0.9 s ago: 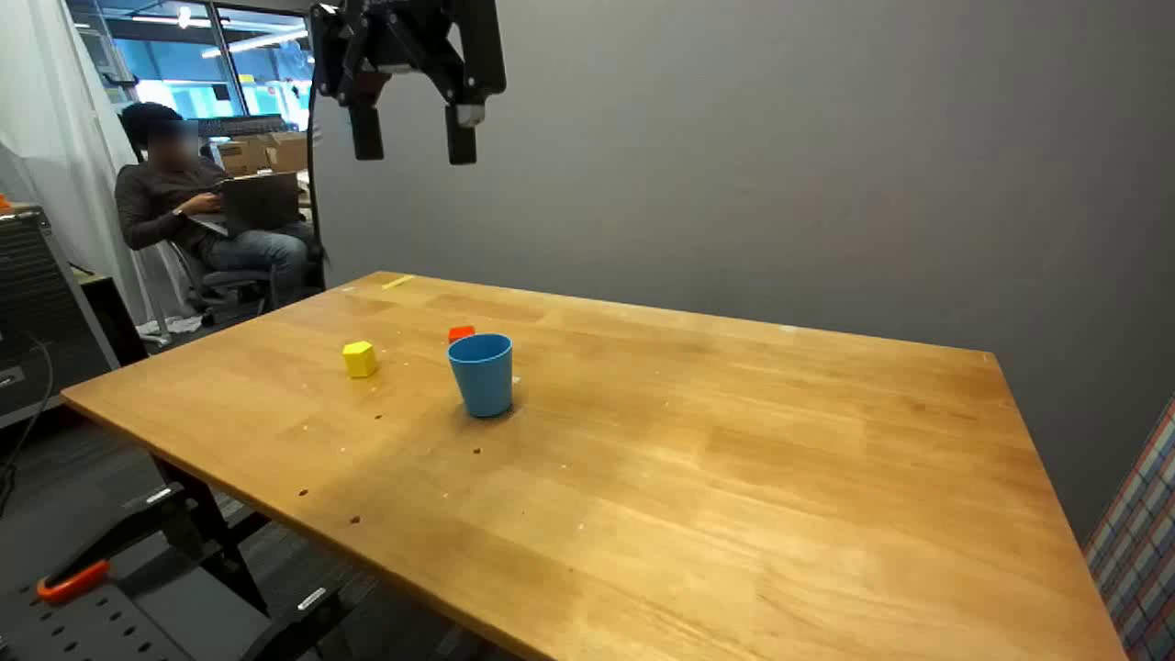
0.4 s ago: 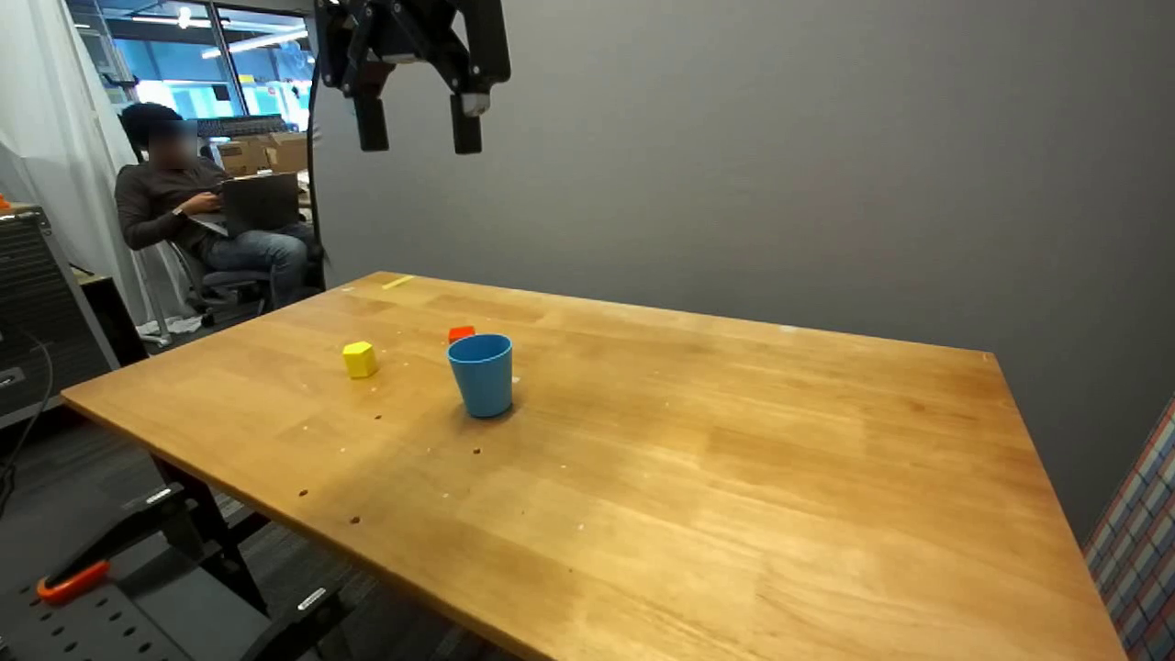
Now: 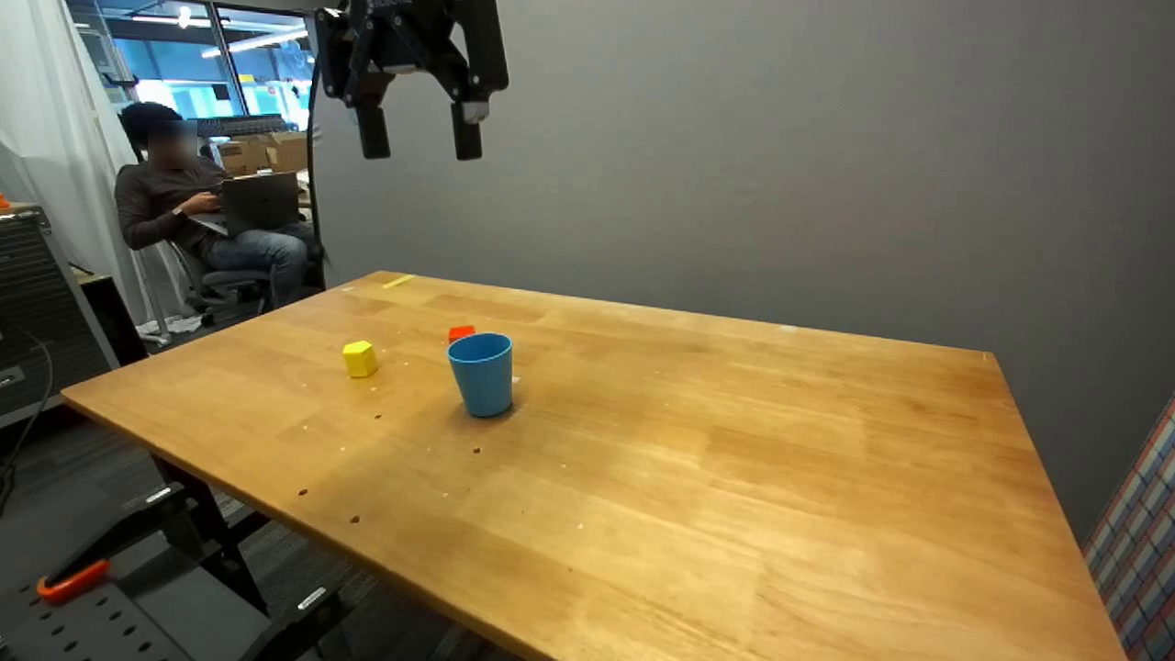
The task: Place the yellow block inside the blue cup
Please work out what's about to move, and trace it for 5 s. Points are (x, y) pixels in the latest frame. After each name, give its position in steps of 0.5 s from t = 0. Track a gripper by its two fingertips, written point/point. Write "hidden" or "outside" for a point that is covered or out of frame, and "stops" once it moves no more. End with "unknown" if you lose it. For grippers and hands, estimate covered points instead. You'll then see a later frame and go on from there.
yellow hexagonal block: (360, 360) (360, 360) (360, 360) (360, 360) (360, 360) (358, 361) (356, 364) (355, 364) (356, 362) (371, 352) (414, 327)
gripper: (468, 159)/(382, 160) (432, 195)/(364, 203) (389, 286)/(326, 289) (356, 339)/(293, 344) (346, 351)/(282, 358) (364, 337)/(303, 352) (376, 353)/(329, 369) (368, 368)/(338, 378) (381, 352)/(322, 373) (383, 341)/(335, 362) (394, 346)/(368, 359)

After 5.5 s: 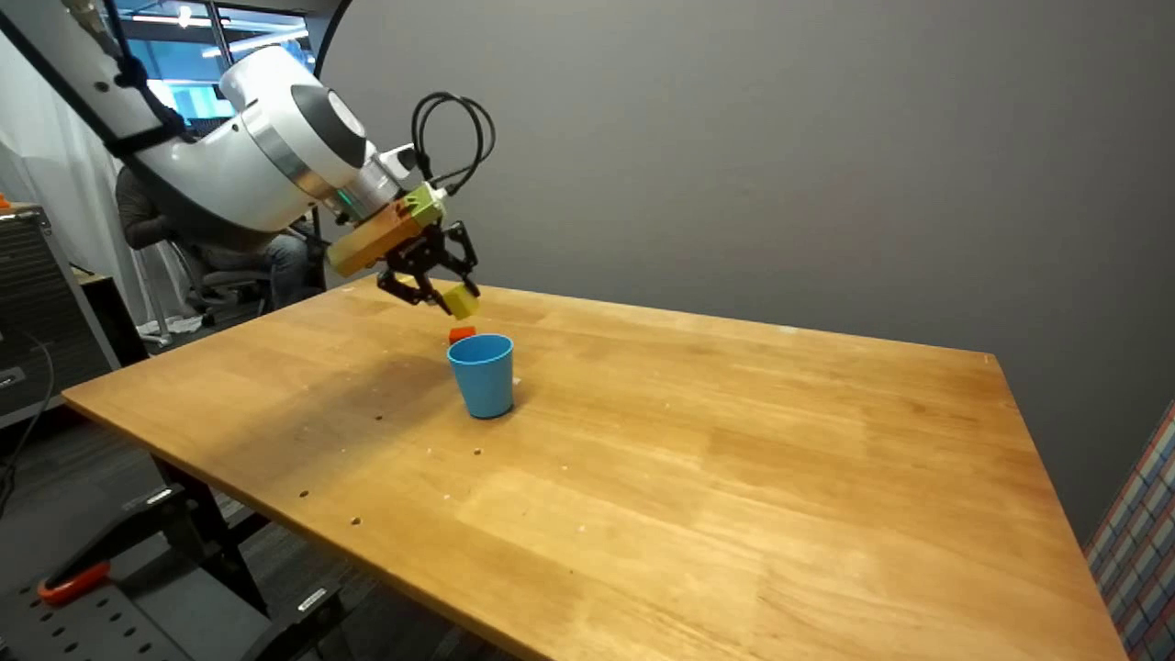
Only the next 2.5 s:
yellow hexagonal block: (461, 301) (517, 272) (484, 303) (444, 310) (469, 315) hidden
gripper: (473, 295)/(449, 311) (549, 260)/(522, 279) (504, 305)/(474, 317) (464, 308)/(435, 316) (494, 311)/(465, 319) (504, 328)/(468, 336)

